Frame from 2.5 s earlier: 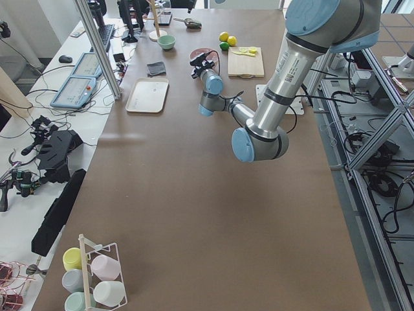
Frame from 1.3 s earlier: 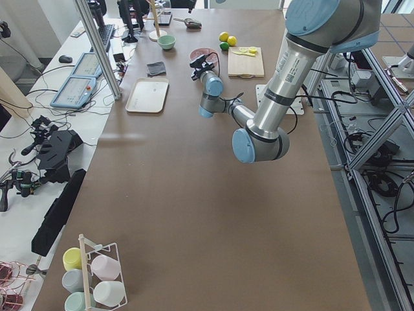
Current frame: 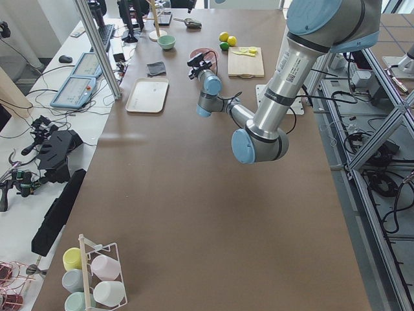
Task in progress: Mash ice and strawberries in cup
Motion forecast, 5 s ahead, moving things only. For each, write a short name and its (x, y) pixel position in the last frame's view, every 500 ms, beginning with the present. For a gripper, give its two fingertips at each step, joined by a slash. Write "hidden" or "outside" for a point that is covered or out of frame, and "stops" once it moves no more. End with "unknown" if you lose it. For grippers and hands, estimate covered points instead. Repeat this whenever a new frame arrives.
robot's left gripper: (194, 67)/(198, 64) (195, 69)/(199, 66) (197, 67)/(201, 64) (190, 58)/(194, 55) (167, 53)/(171, 50) (146, 60)/(150, 55) (133, 99)/(136, 94) (122, 136)/(124, 129) (124, 162)/(126, 155) (129, 172)/(131, 166) (135, 187)/(137, 180)

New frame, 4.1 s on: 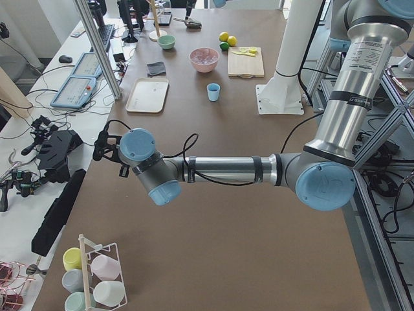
steel muddler with black tip: hidden hidden hidden hidden (156, 218) (157, 224) (162, 227) (170, 228) (176, 228) (177, 229) (179, 230)
robot's left gripper: (125, 164)/(127, 157) (130, 175)/(132, 168) (136, 190)/(137, 183) (135, 210)/(137, 203) (134, 220)/(136, 213) (135, 224)/(137, 217) (140, 226)/(142, 220) (150, 228)/(151, 221) (156, 227)/(158, 220) stops

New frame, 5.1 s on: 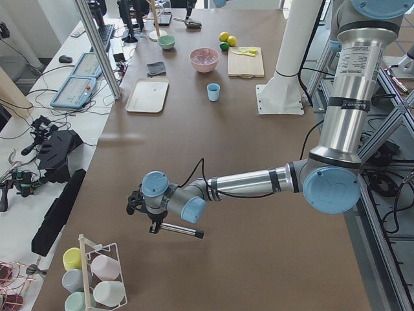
robot's left gripper: (158, 229)/(160, 223) (159, 230)/(161, 224) (158, 231)/(161, 221) (145, 228)/(151, 209) (126, 207)/(133, 186) (112, 188)/(119, 168) (106, 177)/(112, 158) (102, 168)/(108, 148) (100, 164)/(106, 145) (97, 161)/(104, 142) (100, 165)/(106, 145)
robot's right gripper: (186, 20)/(187, 12) (186, 20)/(187, 12) (186, 19)/(187, 12) (186, 20)/(186, 12) (186, 20)/(187, 12) (188, 17)/(189, 10) (190, 9)/(191, 2) (192, 7)/(193, 0) stops

